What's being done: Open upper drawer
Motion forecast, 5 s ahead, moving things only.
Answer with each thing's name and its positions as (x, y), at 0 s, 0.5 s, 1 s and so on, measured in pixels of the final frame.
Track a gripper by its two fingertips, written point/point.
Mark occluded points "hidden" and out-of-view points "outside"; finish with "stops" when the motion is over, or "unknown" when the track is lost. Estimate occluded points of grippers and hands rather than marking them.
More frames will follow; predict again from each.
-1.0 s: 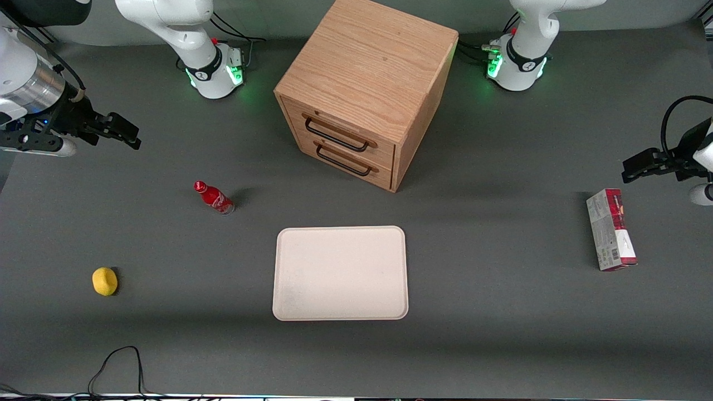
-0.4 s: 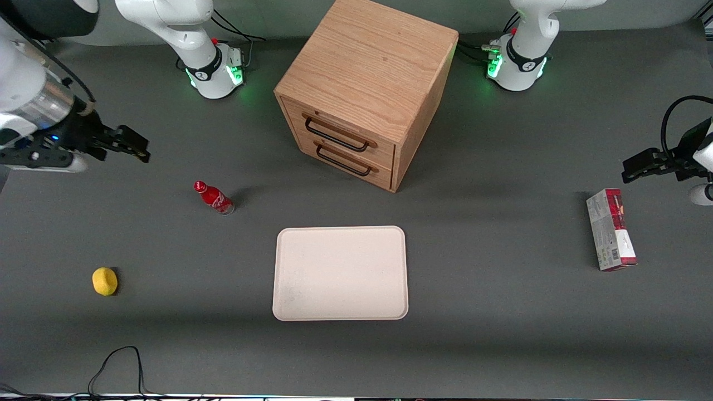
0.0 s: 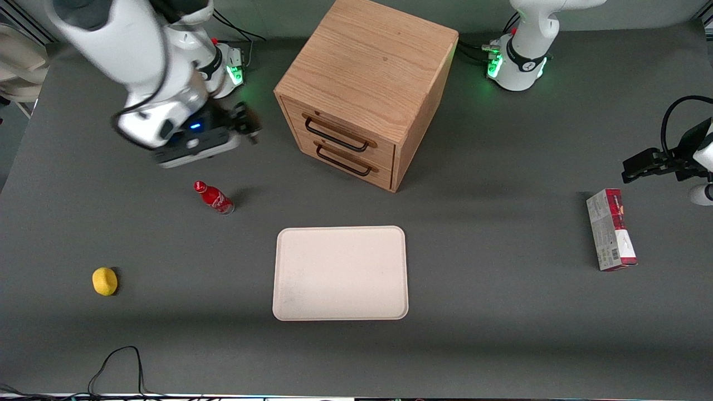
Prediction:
wooden upper drawer with black handle: (356, 96) (356, 96) (356, 96) (356, 96) (356, 96) (356, 96) (354, 102) (339, 129) (328, 152) (319, 168) (315, 175)
left gripper: (255, 139)/(257, 126) (294, 124)/(289, 113) (331, 111)/(319, 101) (340, 122)/(326, 113) (342, 127)/(328, 118) (339, 133)/(329, 126) (335, 140)/(326, 135) (309, 170)/(300, 164) (286, 193)/(275, 186) (259, 207)/(246, 199) (200, 221)/(192, 209)

